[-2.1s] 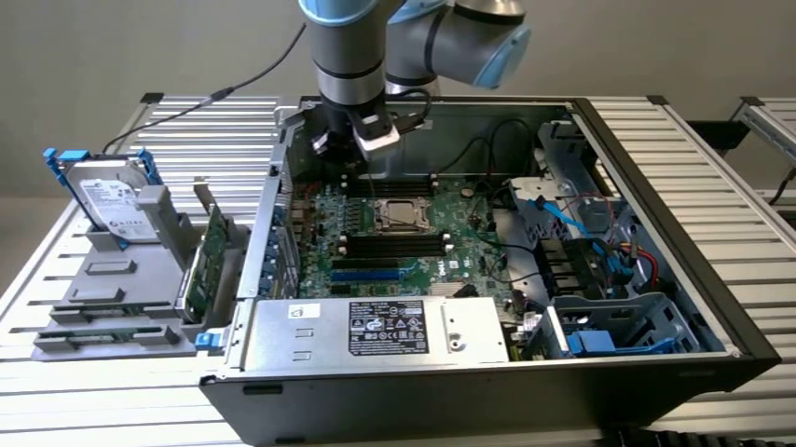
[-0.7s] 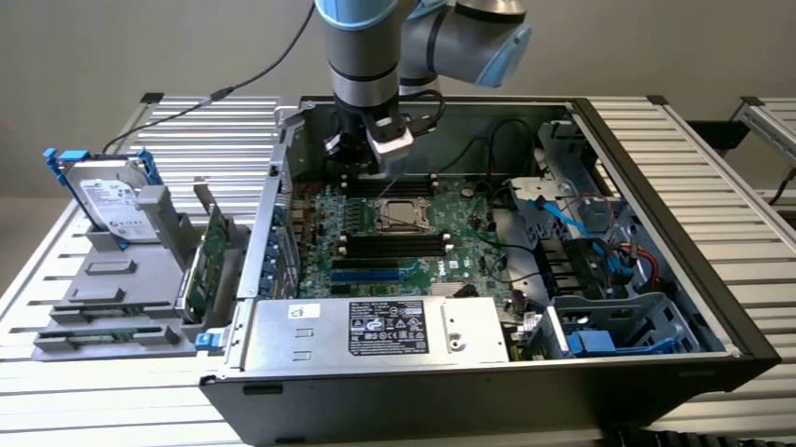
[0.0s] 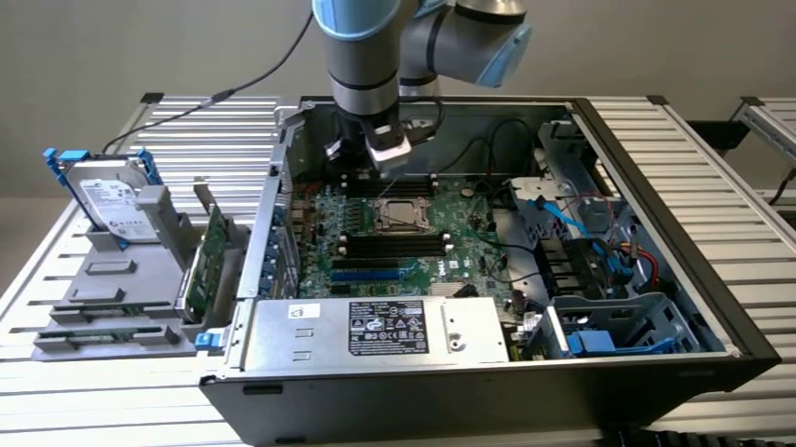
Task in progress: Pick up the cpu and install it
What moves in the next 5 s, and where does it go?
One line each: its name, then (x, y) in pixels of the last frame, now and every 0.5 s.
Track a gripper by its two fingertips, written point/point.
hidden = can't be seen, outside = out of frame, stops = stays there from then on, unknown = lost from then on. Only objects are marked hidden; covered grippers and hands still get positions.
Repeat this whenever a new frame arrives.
gripper: (374, 176)/(374, 176) (377, 179)/(377, 179) (379, 183)/(380, 183) (380, 187)/(381, 187) stops

